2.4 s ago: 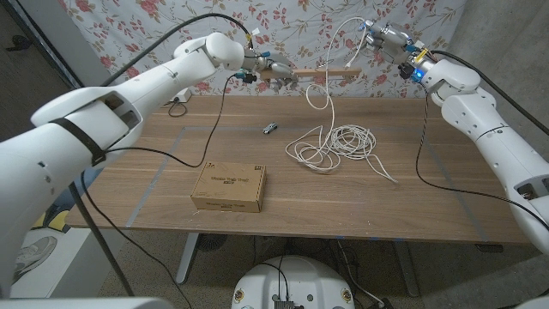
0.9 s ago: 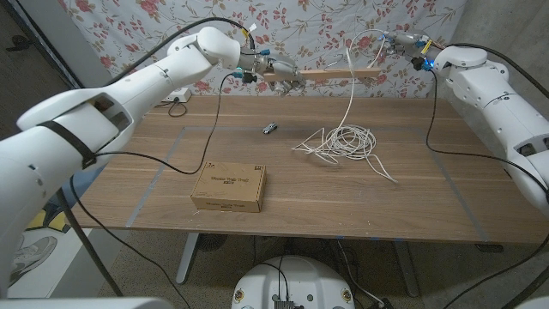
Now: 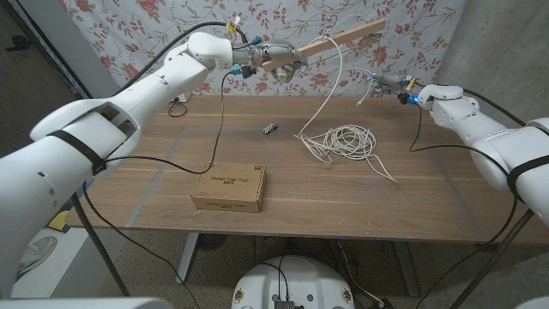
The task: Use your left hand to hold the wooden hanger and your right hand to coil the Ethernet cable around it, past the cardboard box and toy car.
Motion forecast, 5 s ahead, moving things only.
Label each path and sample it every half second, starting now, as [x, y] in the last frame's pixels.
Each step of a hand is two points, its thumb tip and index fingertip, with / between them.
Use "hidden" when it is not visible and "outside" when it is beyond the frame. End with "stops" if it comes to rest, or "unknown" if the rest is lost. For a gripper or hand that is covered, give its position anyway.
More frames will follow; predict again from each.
wooden hanger: [324, 45] [320, 45] [316, 45] [311, 43] [313, 43] [316, 44] [319, 52] [319, 58] [318, 63] [316, 68] [317, 72]
left robot hand: [304, 58]/[305, 66] [300, 56]/[302, 65] [297, 54]/[299, 63] [293, 52]/[296, 61] [295, 52]/[298, 60] [298, 52]/[301, 61] [301, 60]/[304, 68] [301, 65]/[304, 73] [300, 69]/[303, 76] [299, 72]/[302, 80] [298, 75]/[302, 82]
right robot hand: [374, 78]/[371, 74] [374, 96]/[371, 91] [373, 113]/[371, 109] [374, 123]/[371, 119] [386, 115]/[384, 111] [390, 106]/[388, 102] [388, 87]/[386, 83] [385, 69]/[384, 64] [382, 51]/[381, 45] [379, 33]/[378, 27] [373, 21]/[370, 15]

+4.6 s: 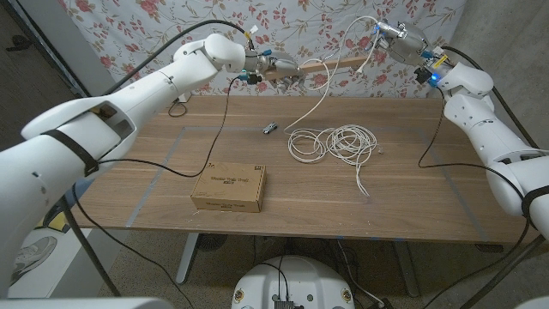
wooden hanger: [316, 69] [317, 73] [320, 77] [323, 77] [324, 71] [323, 64] [319, 58] [317, 52] [317, 50] [321, 55] [323, 62]
left robot hand: [298, 73]/[302, 81] [298, 76]/[302, 83] [299, 77]/[303, 84] [301, 78]/[305, 85] [302, 76]/[305, 83] [301, 71]/[303, 80] [298, 66]/[299, 75] [297, 62]/[299, 70] [299, 60]/[302, 68] [303, 64]/[306, 71] [305, 70]/[307, 77]
right robot hand: [378, 29]/[377, 23] [372, 19]/[369, 13] [366, 14]/[361, 8] [363, 25]/[358, 20] [365, 53]/[361, 49] [377, 82]/[371, 79] [374, 106]/[369, 102] [373, 112]/[369, 108] [377, 102]/[372, 99] [379, 87]/[376, 82] [381, 70]/[379, 65]

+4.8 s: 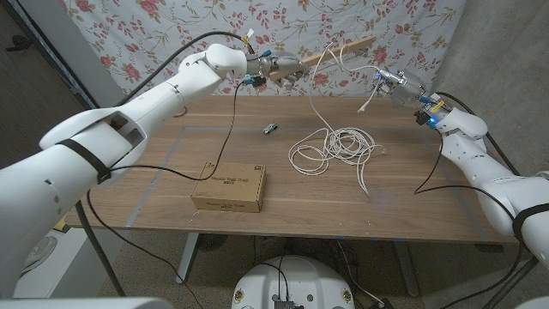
wooden hanger: [323, 59] [323, 66] [323, 73] [323, 80] stops
left robot hand: [305, 68]/[307, 76] [305, 73]/[308, 80] [305, 78]/[308, 85] [305, 83]/[307, 90] [305, 86]/[307, 93] stops
right robot hand: [381, 77]/[377, 72] [382, 60]/[380, 54] [383, 44]/[381, 38] [383, 33]/[381, 27] [377, 30]/[374, 24] [365, 39]/[361, 34] [353, 50]/[348, 46] [348, 56]/[343, 48] [354, 49]/[346, 37] [362, 41]/[362, 26] [371, 32]/[381, 16]

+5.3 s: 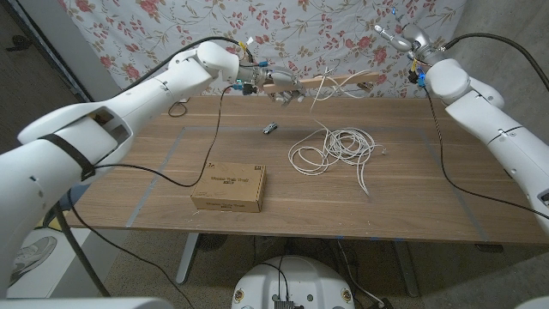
wooden hanger: [322, 83] [316, 90] [311, 98] [292, 110] [274, 122] [263, 131] [257, 134] [254, 136] [257, 131] [261, 126] [263, 125]
white Ethernet cable: [335, 140] [335, 141] [335, 142] [333, 145] [331, 147] stops
left robot hand: [300, 87]/[303, 95] [296, 94]/[298, 102] [291, 102]/[293, 112] [278, 113]/[282, 123] [265, 124]/[271, 133] [256, 133]/[263, 142] [253, 133]/[259, 143] [255, 122]/[248, 140] [254, 113]/[250, 132] [253, 105]/[252, 125] [251, 96]/[253, 118]
right robot hand: [376, 27]/[392, 9] [378, 12]/[401, 0] [376, 7]/[403, 0] [371, 9]/[398, 0] [366, 11]/[392, 0] [363, 14]/[386, 0] [362, 15]/[383, 0] [365, 15]/[382, 0] [367, 15]/[384, 0] [369, 14]/[386, 0] [372, 14]/[388, 0]

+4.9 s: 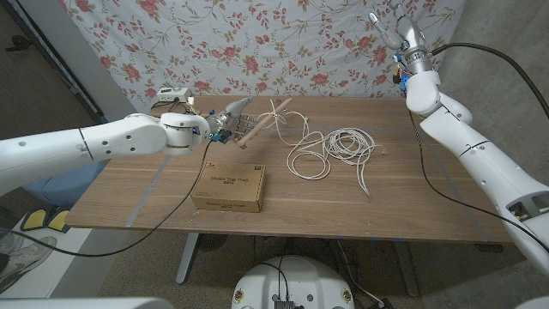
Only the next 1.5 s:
wooden hanger: [263, 123] [262, 136] [262, 141] [262, 141]
left robot hand: [252, 98]/[254, 118] [244, 90]/[248, 114] [245, 84]/[244, 105] [249, 71]/[243, 85]
right robot hand: [371, 14]/[388, 0] [374, 14]/[390, 0] [376, 16]/[389, 2] [375, 21]/[383, 15]

